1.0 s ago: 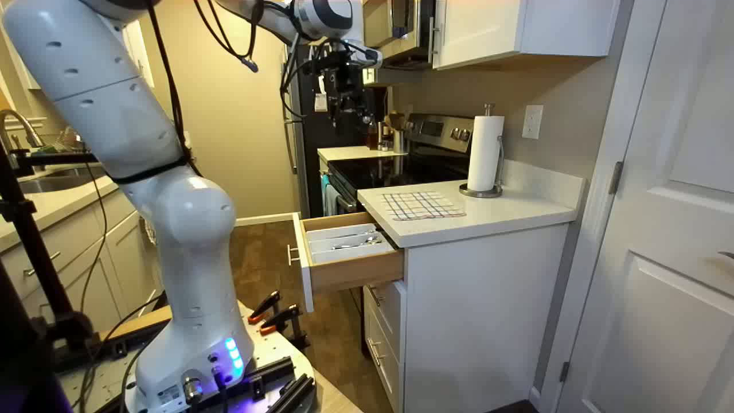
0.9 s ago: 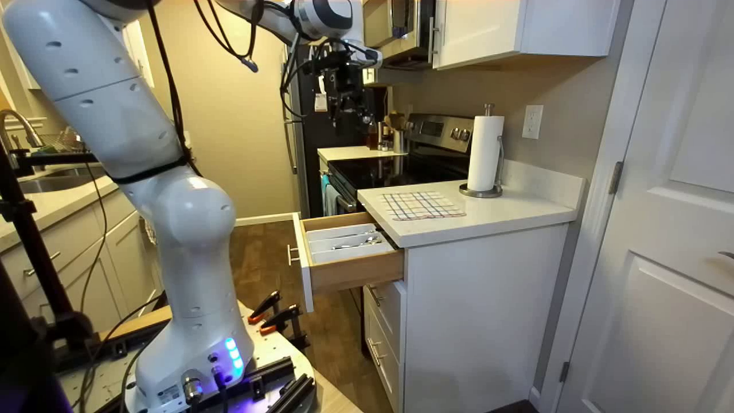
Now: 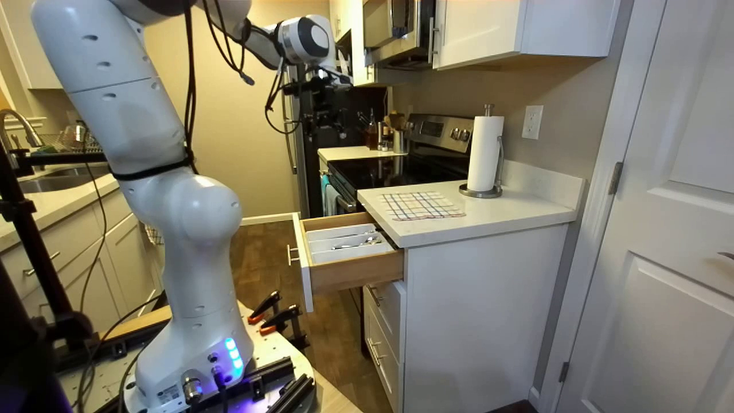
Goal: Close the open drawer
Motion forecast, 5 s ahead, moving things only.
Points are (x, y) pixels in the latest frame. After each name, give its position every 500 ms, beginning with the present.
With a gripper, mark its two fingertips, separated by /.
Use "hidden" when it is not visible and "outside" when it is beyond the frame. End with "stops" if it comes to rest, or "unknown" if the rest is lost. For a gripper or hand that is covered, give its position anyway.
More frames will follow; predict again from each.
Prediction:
white wooden cutlery drawer: (351, 251) (351, 251) (351, 251) (351, 251) (351, 251) (351, 251) (351, 251) (351, 251) (353, 251) (359, 250) (378, 247)
black two-finger gripper: (311, 142)/(343, 138) (281, 172)/(310, 165) (287, 200)/(315, 195) (289, 213)/(318, 210) (286, 214)/(314, 211) (265, 218)/(290, 216) (245, 230)/(270, 229) (251, 234)/(276, 233) (263, 235)/(287, 235) (269, 236)/(294, 236) (288, 234)/(315, 233)

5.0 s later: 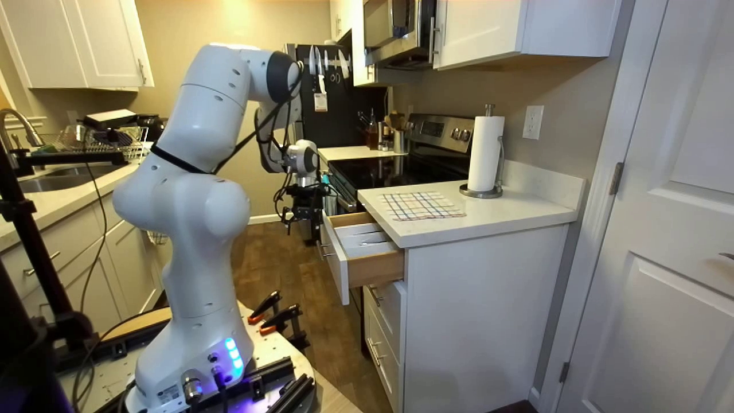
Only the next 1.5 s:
white wooden cutlery drawer: (378, 247) (412, 241) (418, 240) (419, 240)
black two-finger gripper: (288, 234)/(315, 233) (322, 223)/(351, 222) (322, 214)/(350, 212) (321, 212)/(350, 211)

